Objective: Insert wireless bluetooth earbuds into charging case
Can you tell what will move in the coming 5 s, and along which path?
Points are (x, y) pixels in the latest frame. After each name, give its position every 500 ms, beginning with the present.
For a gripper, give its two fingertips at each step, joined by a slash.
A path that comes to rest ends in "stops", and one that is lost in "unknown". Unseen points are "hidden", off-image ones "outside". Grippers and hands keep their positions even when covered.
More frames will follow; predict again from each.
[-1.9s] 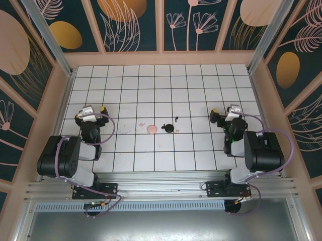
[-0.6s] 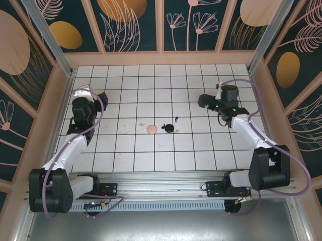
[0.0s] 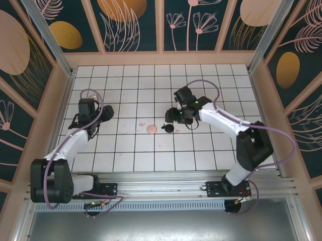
round black charging case: (169, 129) (169, 129) (169, 129) hidden hidden (166, 111) (164, 110) (161, 110) (159, 110) stops
robot's left gripper: (101, 112)/(109, 109) (102, 114)/(111, 111) (102, 115)/(111, 112) (102, 114)/(110, 111) (106, 112)/(113, 110) (133, 113)/(140, 117) (150, 112)/(157, 118) (154, 110)/(160, 116) (157, 110)/(161, 114) (157, 111)/(161, 114) (159, 112)/(162, 115)
robot's right gripper: (167, 119)/(178, 119) (161, 125)/(172, 124) (163, 128)/(173, 127) (164, 128)/(172, 127) (165, 125)/(172, 125) (162, 113)/(169, 113) (160, 109)/(165, 110) (159, 110)/(162, 110) (156, 111)/(159, 111) (156, 110)/(160, 110) (166, 108)/(171, 105)

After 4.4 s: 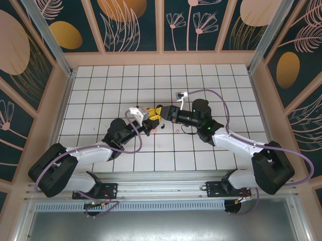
round black charging case: (159, 109) (158, 109) (157, 108) (161, 112) (162, 115) stops
robot's left gripper: (157, 110)/(161, 114) (159, 112)/(162, 115) (155, 110)/(158, 113) (159, 112)/(161, 116) (160, 115)/(161, 119) (160, 116)/(161, 119) (160, 112)/(162, 121) (160, 113)/(162, 121) (161, 113)/(162, 120) stops
robot's right gripper: (156, 111)/(160, 111) (163, 109)/(169, 107) (173, 108)/(178, 101) (173, 112)/(177, 101) (168, 114)/(169, 103) (163, 117)/(162, 109) (164, 117)/(163, 113) stops

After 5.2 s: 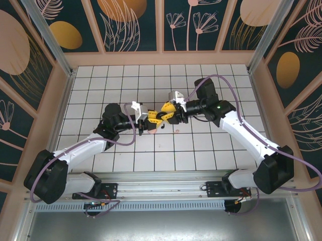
round black charging case: (162, 116) (162, 116) (163, 116) (163, 116) (163, 116) (160, 117) (158, 119) (155, 120) stops
robot's left gripper: (161, 116)/(162, 120) (162, 118)/(163, 121) (162, 118)/(163, 121) (163, 118)/(163, 121) (163, 118)/(163, 121) (162, 117)/(163, 120) (156, 122)/(157, 124) stops
robot's right gripper: (162, 117)/(161, 110) (164, 108)/(165, 101) (166, 113)/(167, 104) (164, 116)/(164, 106) (163, 114)/(164, 104) (164, 109)/(166, 101) (169, 104)/(175, 100) (173, 107)/(179, 108) (175, 113)/(180, 114) (173, 116)/(177, 117) (174, 117)/(177, 117)

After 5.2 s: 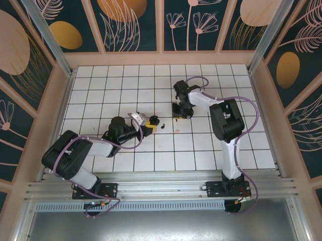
round black charging case: (154, 120) (156, 117) (163, 110) (167, 107) (166, 110) (168, 111) (168, 110) (168, 109) stops
black earbud: (177, 119) (181, 121) (184, 120) hidden hidden hidden hidden hidden hidden hidden hidden
robot's left gripper: (154, 123)/(155, 125) (155, 120)/(157, 122) (163, 112)/(164, 114) (166, 110)/(167, 112) (165, 113)/(166, 115) (167, 114)/(168, 116) (168, 112)/(169, 114) stops
robot's right gripper: (174, 117)/(177, 117) (178, 119)/(181, 119) (183, 115)/(186, 116) (184, 115)/(186, 116) (183, 113)/(185, 114) (177, 104)/(179, 104) (174, 103)/(176, 102) (171, 104)/(173, 103) stops

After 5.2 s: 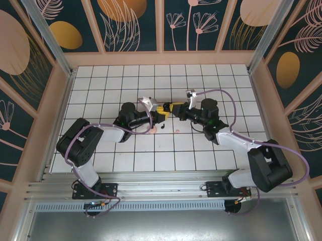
round black charging case: (168, 107) (167, 107) (167, 107) (168, 106) (168, 105) (168, 105) (160, 102) (144, 102) (137, 102) (133, 100) (133, 101)
black earbud: hidden hidden hidden hidden hidden (170, 107) (163, 103) (146, 103) (140, 102) (135, 101) (135, 101)
robot's left gripper: (168, 110)/(169, 112) (168, 110)/(169, 112) (167, 110)/(168, 112) (168, 109)/(169, 111) (168, 108)/(169, 110) (168, 108)/(169, 110) (160, 105)/(161, 107) (143, 105)/(145, 106) (135, 105)/(136, 105) stops
robot's right gripper: (169, 105)/(171, 104) (169, 105)/(171, 104) (169, 106)/(171, 104) (168, 106)/(172, 104) (169, 106)/(174, 102) (174, 104)/(179, 101) (175, 100)/(181, 101) (165, 117)/(172, 118) (154, 120)/(160, 119) (155, 123)/(160, 122) (159, 131)/(165, 130)

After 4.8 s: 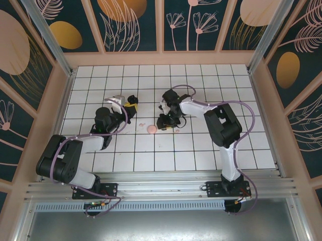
round black charging case: (133, 100) (132, 101) (132, 100) (132, 100) (132, 101) (132, 101) (132, 101) (133, 101) (136, 103) (142, 105) (146, 107)
black earbud: (135, 101) (135, 101) (134, 101) (134, 101) (134, 101) (134, 101) (135, 101) (135, 101) (139, 103) (144, 106) (149, 109)
robot's left gripper: (133, 103)/(135, 104) (133, 104)/(135, 104) (132, 104)/(134, 104) (132, 104)/(134, 104) (132, 104)/(134, 104) (132, 104)/(134, 104) (133, 104)/(135, 105) (133, 104)/(135, 104) (134, 105)/(136, 105) (137, 106)/(139, 106) (149, 112)/(150, 113)
robot's right gripper: (158, 128)/(163, 127) (160, 125)/(165, 123) (157, 125)/(162, 123) (159, 127)/(164, 125) (167, 123)/(173, 122) (166, 124)/(171, 123) (165, 129)/(170, 129) (165, 129)/(169, 129) (165, 128)/(168, 128) (165, 123)/(168, 124) (164, 104)/(167, 104)

